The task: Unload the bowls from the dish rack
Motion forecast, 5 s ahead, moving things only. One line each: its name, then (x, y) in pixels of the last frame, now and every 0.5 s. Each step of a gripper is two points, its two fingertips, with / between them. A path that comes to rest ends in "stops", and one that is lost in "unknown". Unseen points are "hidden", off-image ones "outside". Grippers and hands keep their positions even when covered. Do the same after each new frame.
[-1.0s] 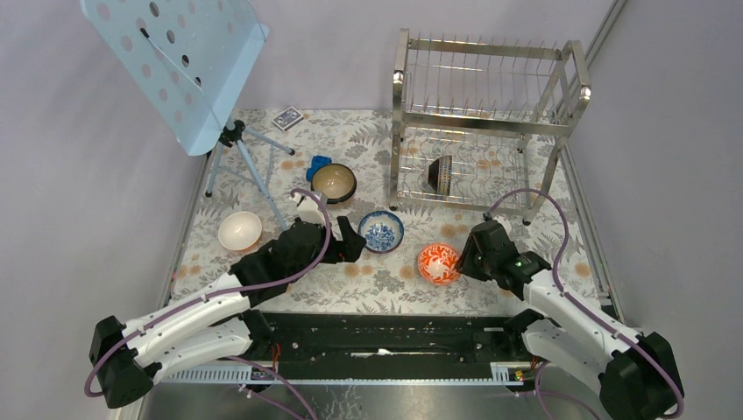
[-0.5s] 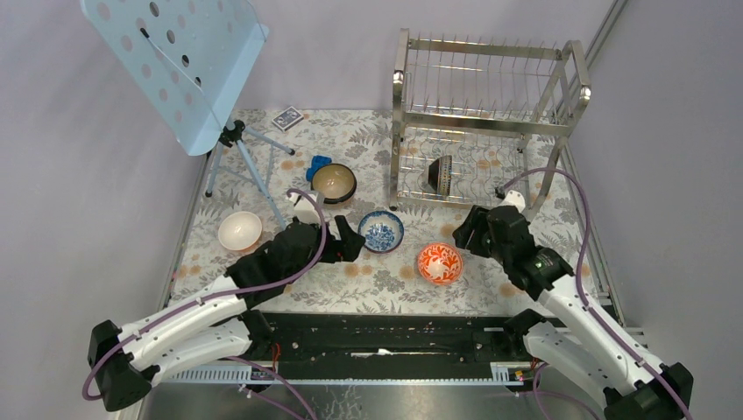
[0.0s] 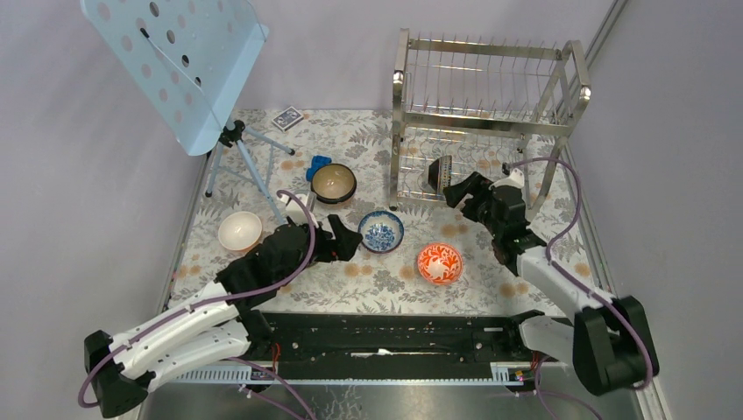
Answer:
dark patterned bowl with tan interior: (440, 175) (440, 175) (440, 175) (439, 175) (438, 171) (439, 162) (442, 168) (437, 191) (421, 206) (403, 244) (396, 258)
robot's left gripper: (333, 234)/(361, 235) (329, 230)/(358, 233) (330, 232)/(360, 235) (330, 231)/(359, 233) (329, 230)/(359, 232) (328, 229)/(357, 231) (325, 231)/(354, 232) (325, 223)/(355, 223) (327, 203)/(357, 206) (326, 203)/(358, 220) (351, 225)/(376, 250)
robot's right gripper: (445, 189)/(465, 199) (450, 168)/(464, 175) (440, 168)/(449, 172) (440, 167)/(441, 168) (441, 163)/(441, 163) (443, 150)/(443, 150) (448, 158)/(448, 158) (434, 206)/(434, 206) (415, 222)/(415, 222) (391, 270)/(391, 270) (391, 287)/(391, 287)

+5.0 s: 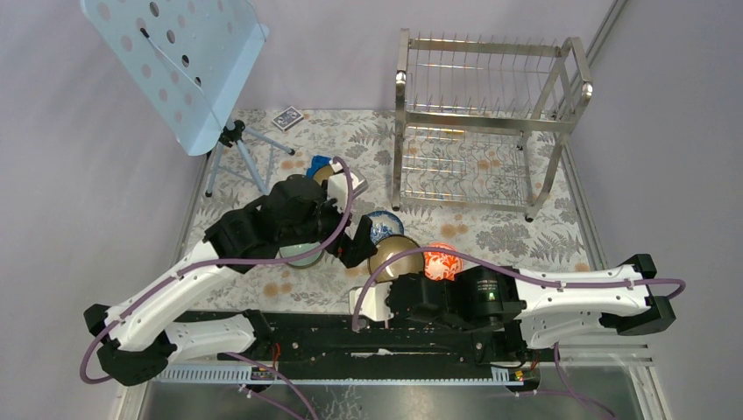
dark patterned bowl with tan interior: (396, 259) (394, 260) (391, 259) (386, 255) (376, 242) (338, 188) (332, 167) (334, 171) (334, 178) stops
robot's left gripper: (352, 224)/(377, 250) (365, 235)/(385, 256) (378, 251)/(381, 255) (381, 250)/(381, 251) (360, 228)/(361, 228) (321, 192)/(322, 192) (315, 173)/(316, 173) (317, 177)/(318, 177) (316, 183)/(321, 181) (308, 182)/(332, 174) (301, 179)/(332, 169)
robot's right gripper: (391, 287)/(391, 287) (390, 288)/(390, 288) (387, 287)/(387, 287) (384, 288)/(384, 287) (378, 297)/(384, 255) (382, 288)/(405, 253) (391, 291)/(416, 261) stops

